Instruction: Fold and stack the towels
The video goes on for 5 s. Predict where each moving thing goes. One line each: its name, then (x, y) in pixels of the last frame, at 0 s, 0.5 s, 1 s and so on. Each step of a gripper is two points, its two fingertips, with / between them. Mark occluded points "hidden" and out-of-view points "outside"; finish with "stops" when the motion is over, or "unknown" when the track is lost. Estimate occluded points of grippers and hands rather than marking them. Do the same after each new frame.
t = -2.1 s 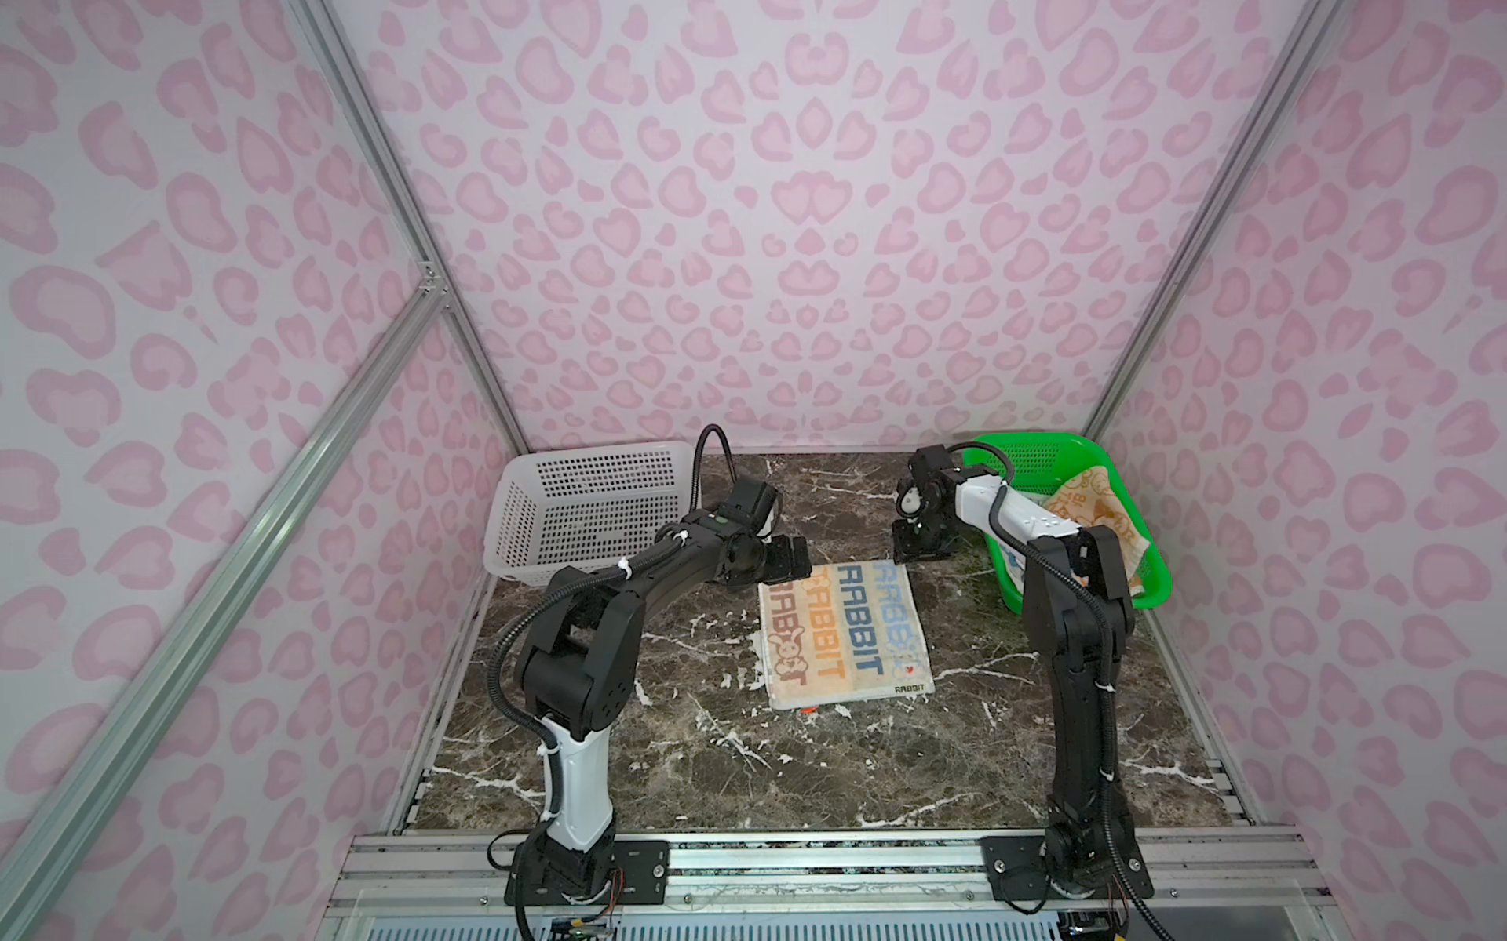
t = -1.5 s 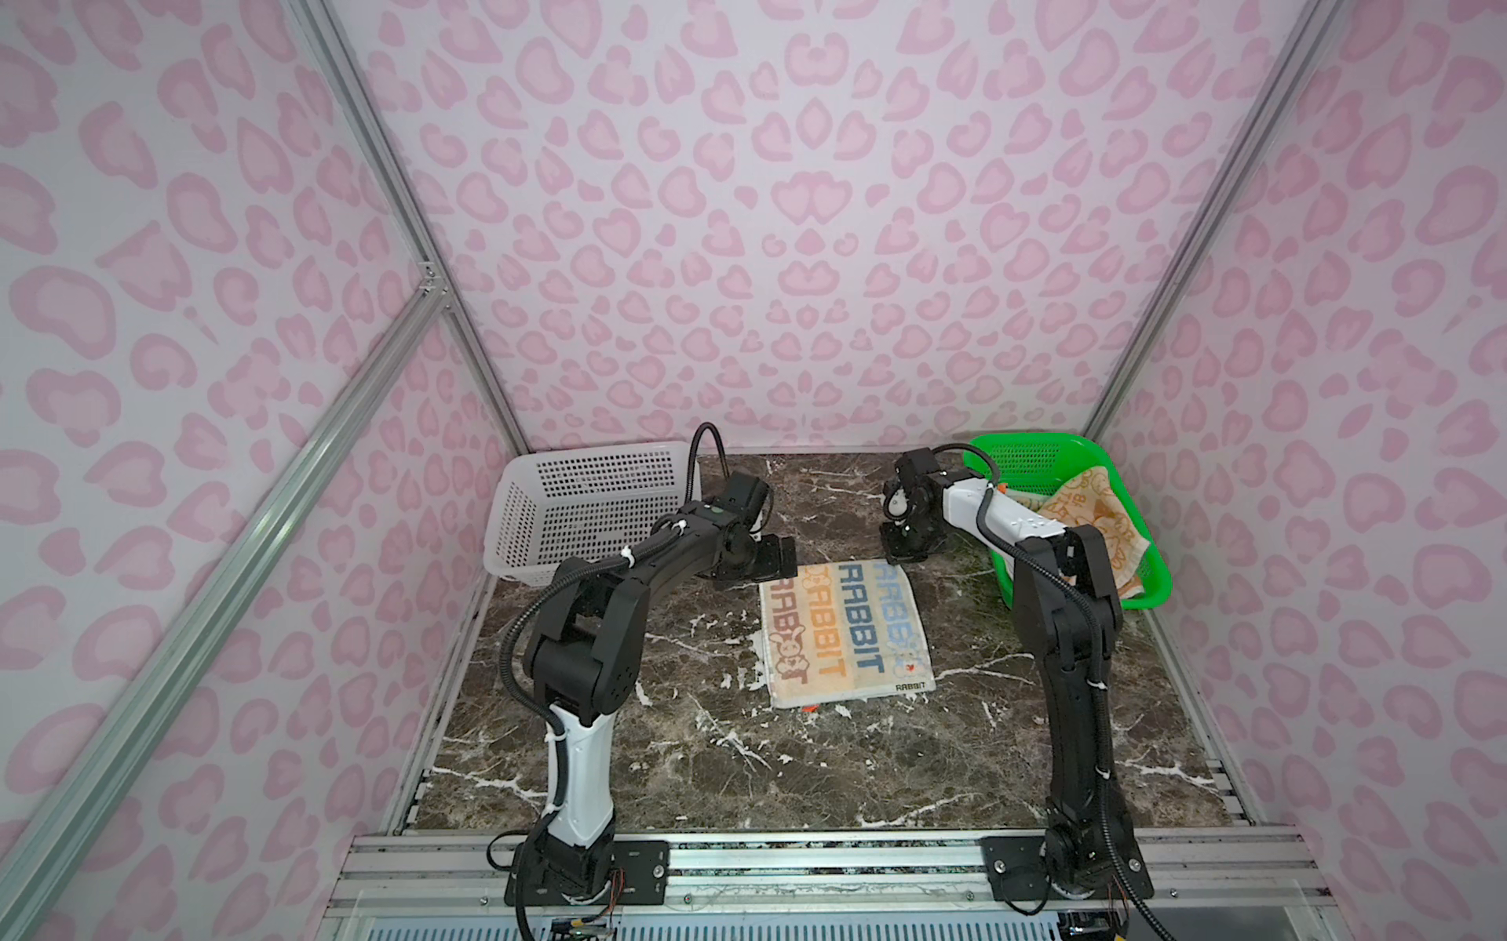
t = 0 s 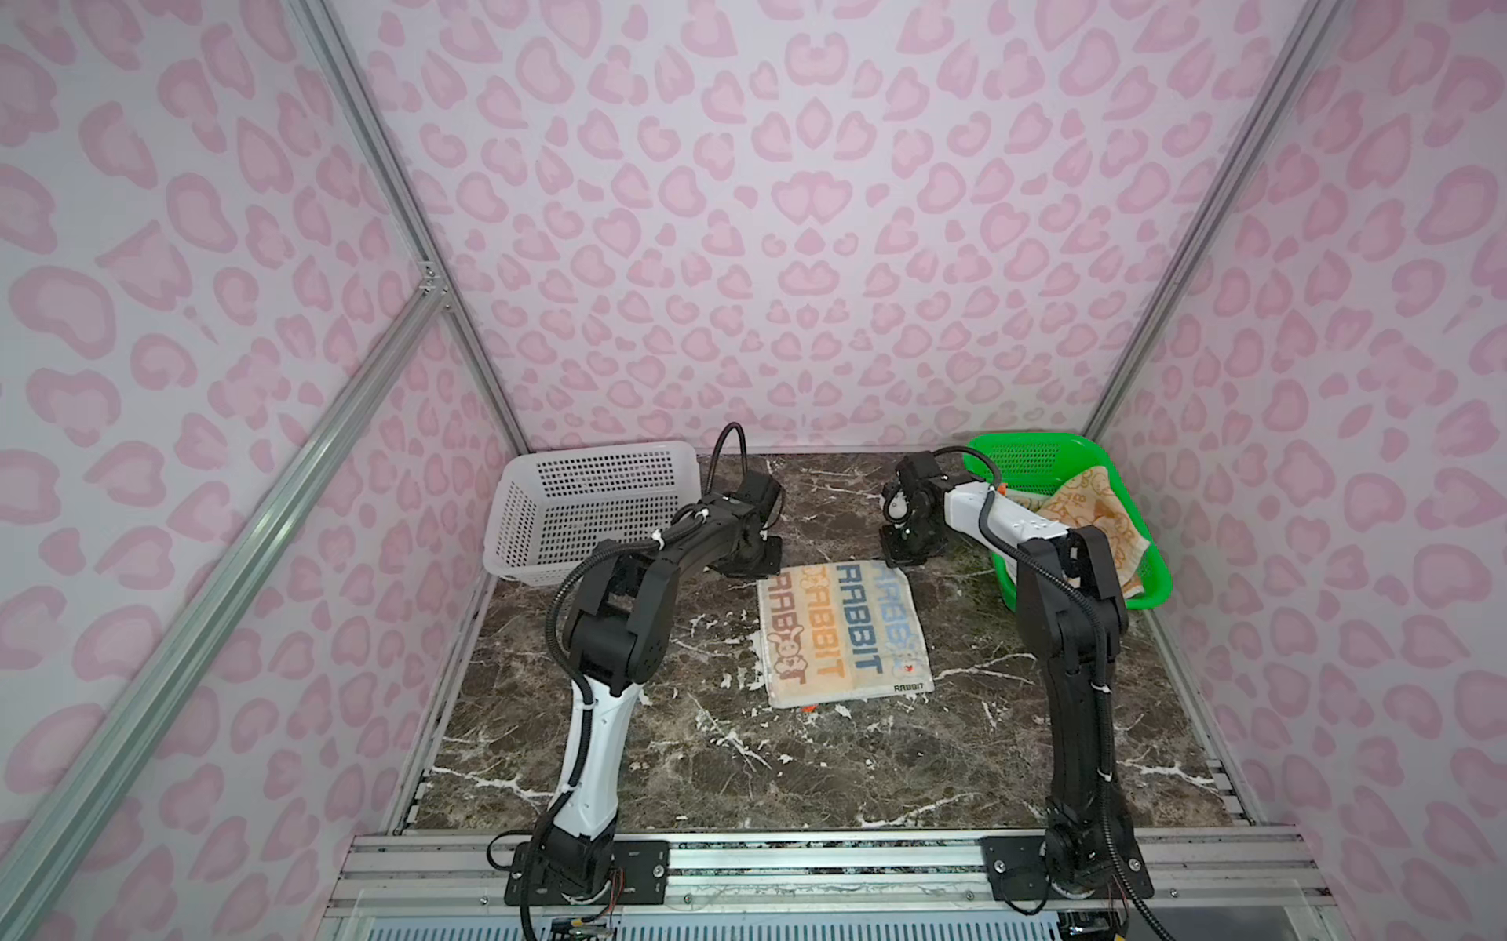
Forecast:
robot's left gripper: (760, 575)/(766, 575) (759, 572)/(760, 572) (756, 547)/(757, 547) (753, 584)/(755, 584) (759, 632)/(760, 632) (749, 582)/(751, 582) (750, 605)/(752, 605) (750, 622)/(751, 622) (747, 592)/(788, 589) (772, 640)/(816, 629) (752, 625)/(806, 614)
robot's right gripper: (890, 566)/(892, 565) (893, 563)/(895, 563) (897, 556)/(899, 556) (906, 603)/(908, 603) (899, 648)/(901, 649) (898, 597)/(900, 598) (905, 623)/(907, 624) (901, 642)/(903, 643) (881, 614)/(916, 620) (857, 641)/(899, 658) (858, 618)/(901, 632)

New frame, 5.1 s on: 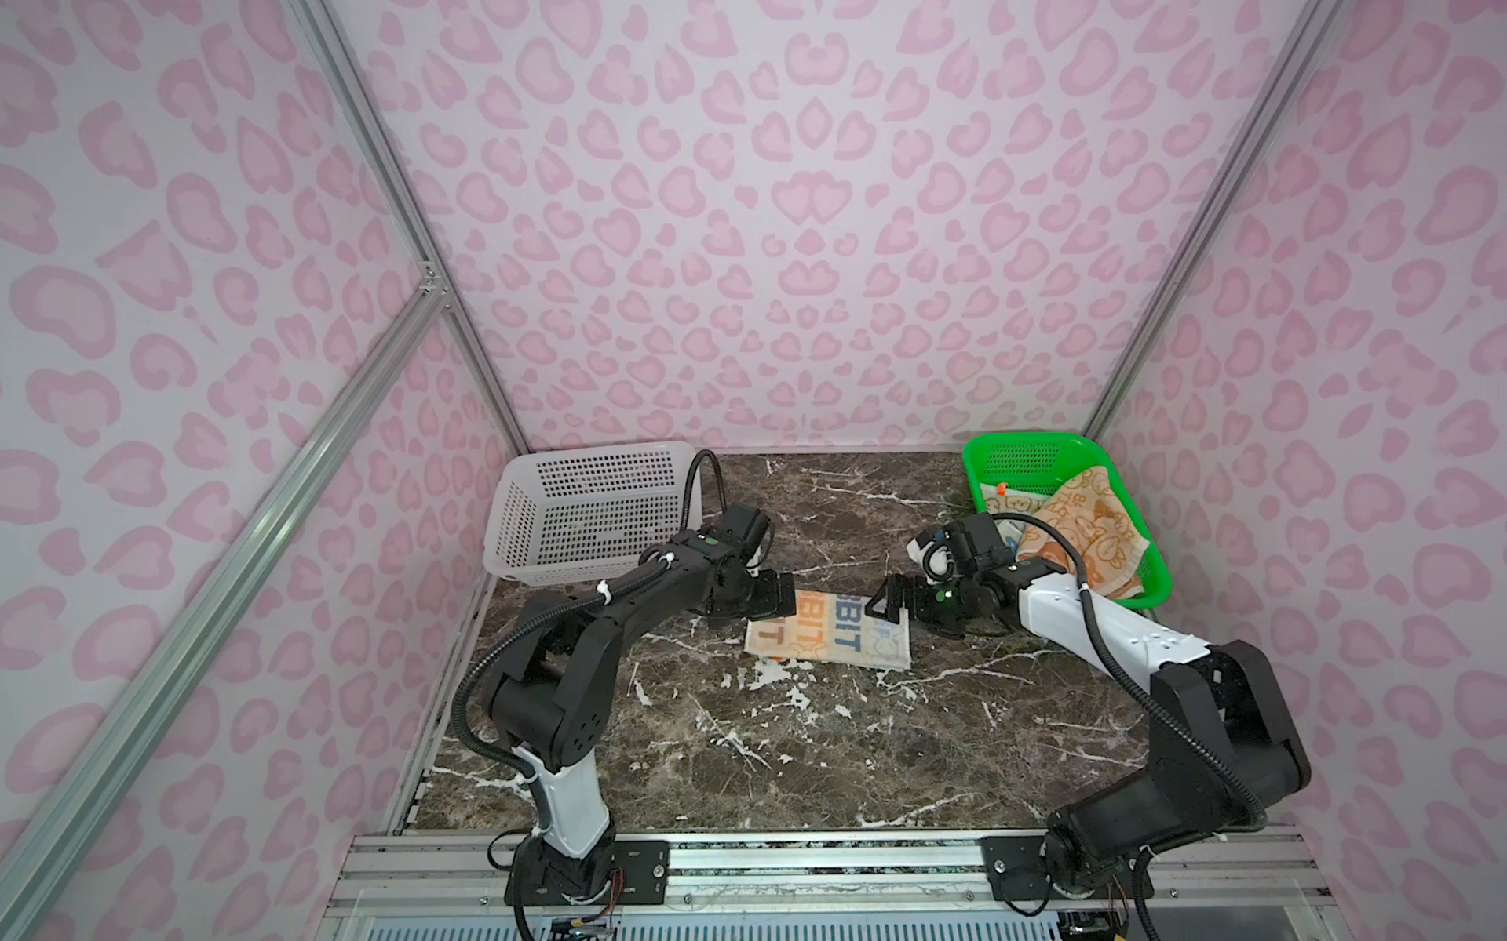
cream towel with RABBIT lettering: (829, 630) (828, 630) (825, 629) (818, 623) (788, 583) (720, 521) (678, 492) (664, 493) (649, 508) (634, 525) (626, 525)
robot's left gripper: (741, 619)/(795, 610) (737, 621)/(791, 619) (748, 630)/(776, 631) (763, 626)/(766, 626) (738, 563)/(741, 564) (692, 482)/(696, 482) (630, 467)/(634, 467) (600, 493)/(604, 493) (591, 513)/(595, 513) (585, 522)/(588, 522) (579, 513)/(582, 514)
robot's right gripper: (867, 610)/(911, 624) (877, 636)/(923, 649) (862, 632)/(907, 643) (853, 626)/(896, 637) (836, 597)/(880, 605) (801, 542)/(845, 545) (767, 531)/(813, 531) (729, 521)/(774, 520) (716, 523)/(762, 521) (731, 530)/(777, 530) (734, 531)/(780, 532)

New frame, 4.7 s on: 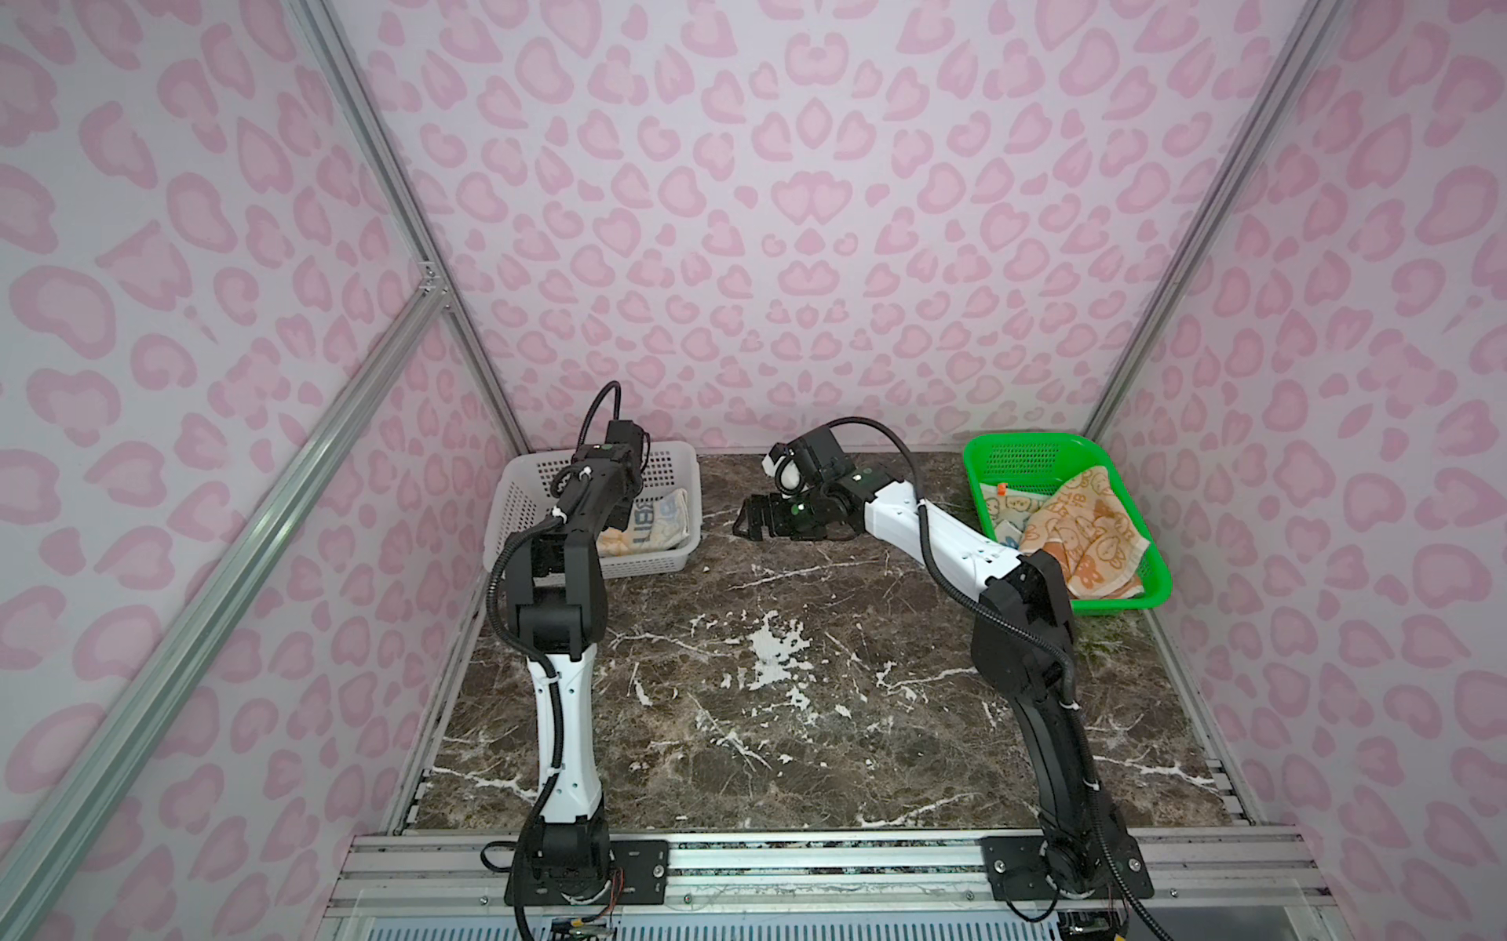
robot's left gripper: (582, 521)/(585, 522) (578, 518)/(581, 519) (566, 522)/(570, 523) (540, 508)/(581, 520) (564, 446)/(621, 459) (772, 424)/(822, 458) (885, 475)/(934, 517) (884, 498)/(935, 537) (873, 508)/(924, 547) (865, 513)/(914, 553) (808, 493)/(867, 522)
robot's right gripper: (733, 531)/(779, 531) (735, 531)/(781, 532) (733, 529)/(778, 531) (738, 518)/(783, 520) (807, 486)/(857, 490) (991, 486)/(1046, 513) (1036, 561)/(1080, 595) (1026, 582)/(1054, 605) (1010, 581)/(1035, 600) (1023, 577)/(1025, 579) (1055, 490)/(1057, 491)

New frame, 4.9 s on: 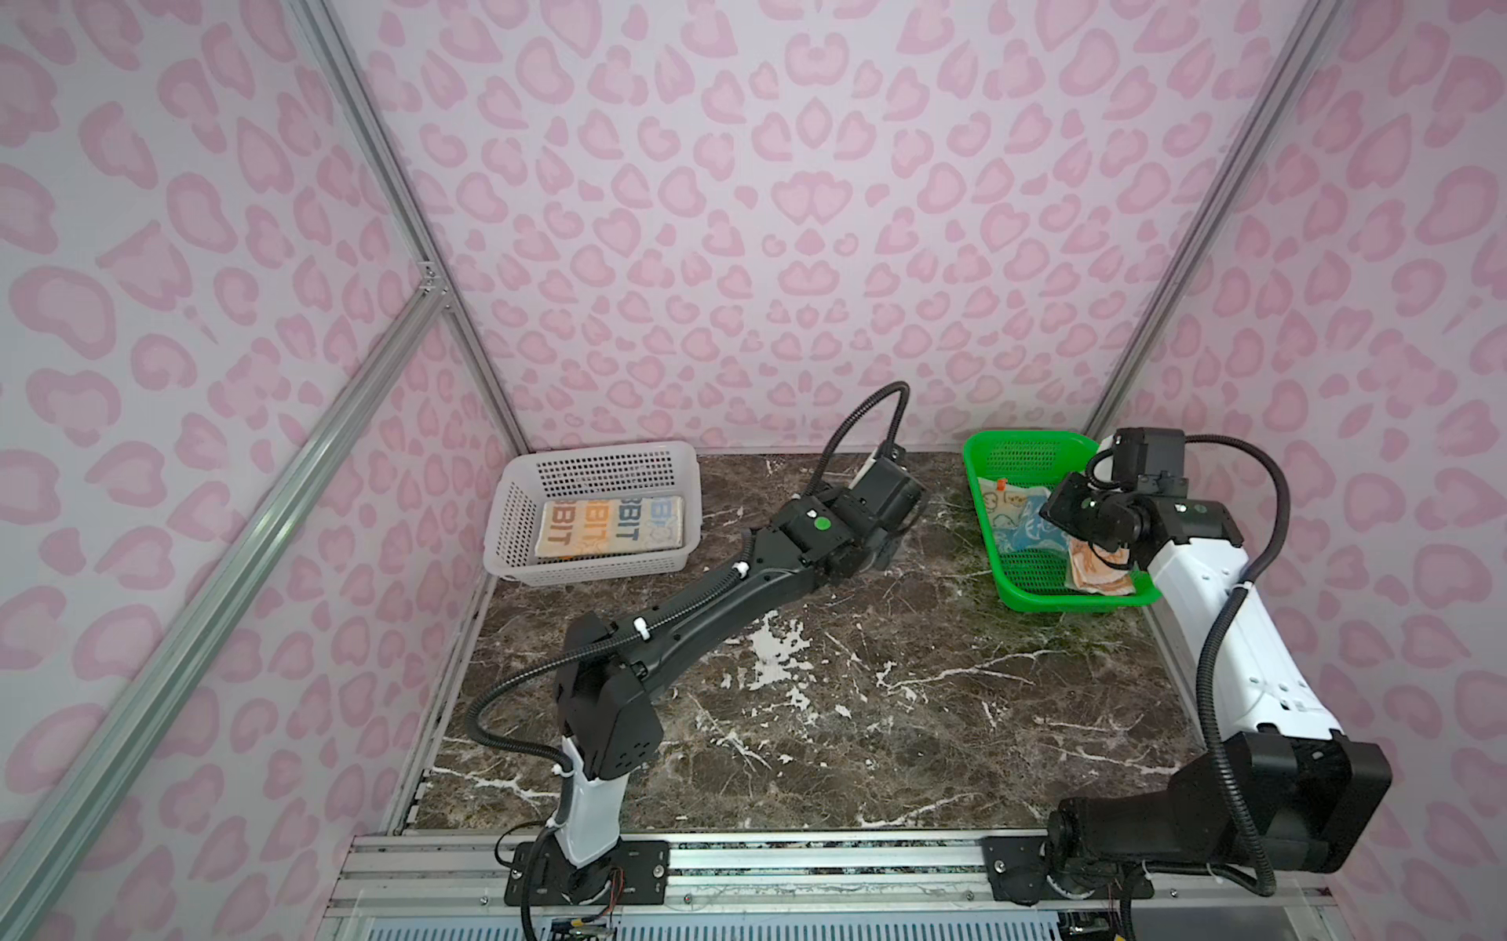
blue and cream bunny towel: (1031, 520) (991, 480) (921, 546) (850, 612) (862, 572) (869, 552) (869, 551) (867, 543) (852, 522) (871, 531) (885, 536)
robot's left gripper: (821, 495)/(878, 526) (756, 495)/(821, 512) (714, 498)/(782, 507) (704, 529)/(770, 534) (713, 548)/(777, 554) (726, 559)/(788, 564) (728, 579)/(790, 581) (724, 584)/(786, 586) (720, 582)/(783, 583) (730, 591)/(790, 594) (774, 569)/(828, 571)
robot's right gripper: (1051, 505)/(1053, 506) (968, 407)/(970, 407) (893, 424)/(895, 424) (886, 505)/(888, 506) (905, 443)/(907, 444) (883, 455)/(931, 462) (900, 619)/(941, 621) (887, 652)/(910, 654) (871, 572)/(873, 572) (922, 611)/(924, 612) (933, 602)/(935, 603)

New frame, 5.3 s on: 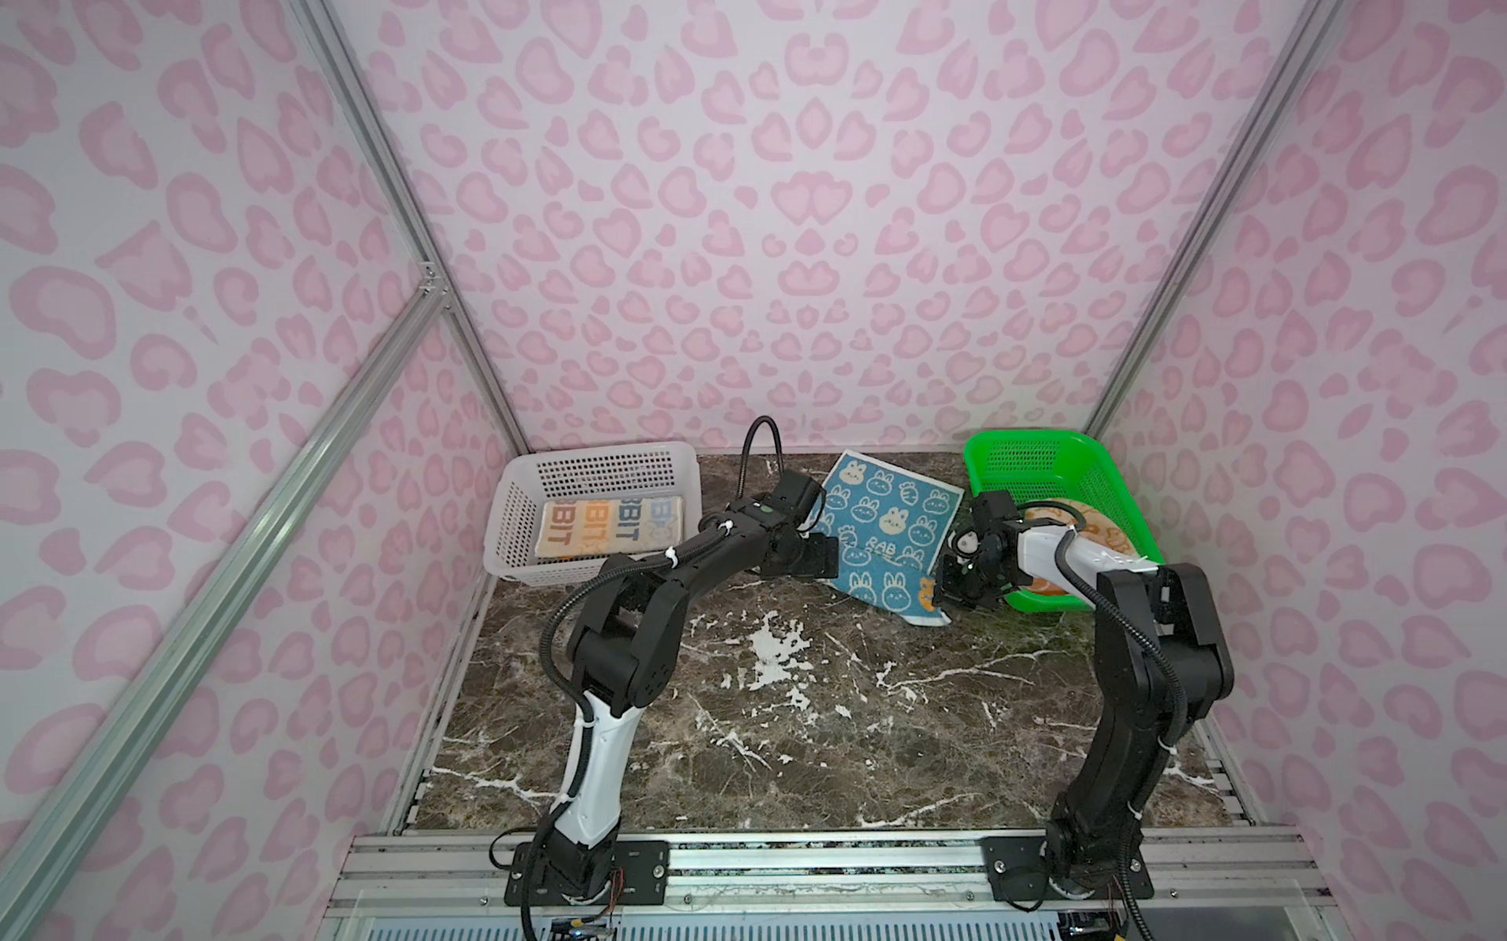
blue and cream bunny towel: (888, 536) (888, 536) (880, 534) (858, 549) stops
robot's left gripper: (791, 570)/(837, 568) (814, 566)/(836, 564) (817, 559)/(819, 559) (789, 571)/(791, 570) (779, 573)/(781, 573) (777, 565)/(779, 564) (757, 561)/(791, 552) (739, 597)/(790, 584) (761, 611)/(814, 603) (779, 594)/(812, 591) (788, 595)/(808, 594)
robot's right gripper: (934, 602)/(936, 603) (933, 602)/(935, 603) (929, 586)/(931, 587) (912, 594)/(914, 595) (902, 600)/(921, 605) (901, 624)/(923, 629) (904, 620)/(906, 620) (888, 567)/(890, 568) (906, 548)/(908, 549) stops

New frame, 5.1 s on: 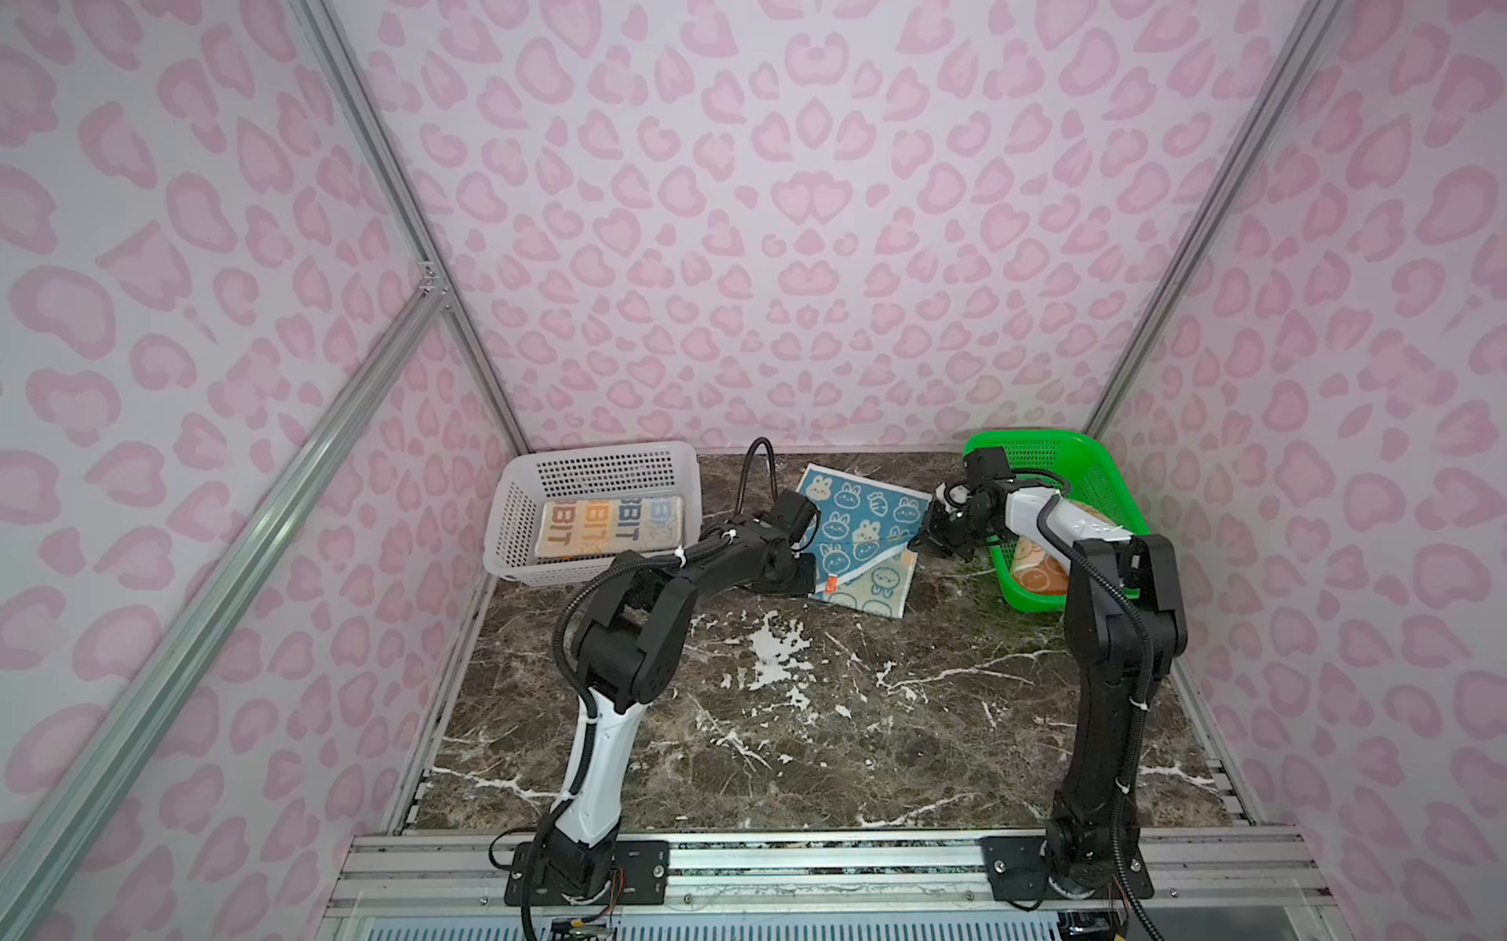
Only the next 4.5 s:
blue and cream bunny towel: (857, 541) (856, 545) (853, 546) (848, 544) (843, 547) (841, 575) (839, 604) (831, 590) (822, 612) (822, 617)
robot's left gripper: (792, 593)/(807, 593) (796, 604)/(804, 604) (794, 615)/(806, 616) (795, 618)/(798, 618) (778, 524)/(781, 524) (733, 428)/(736, 428) (736, 462)/(739, 461) (757, 471)/(760, 470) (740, 571)/(742, 570) (735, 658)/(738, 657)
robot's right gripper: (909, 546)/(911, 547) (908, 548)/(910, 549) (904, 550)/(906, 551) (905, 544)/(906, 546) (922, 489)/(924, 490) (954, 423)/(956, 423) (957, 438)/(958, 439) (915, 475)/(916, 476) (891, 586)/(893, 587) (886, 667)/(888, 667)

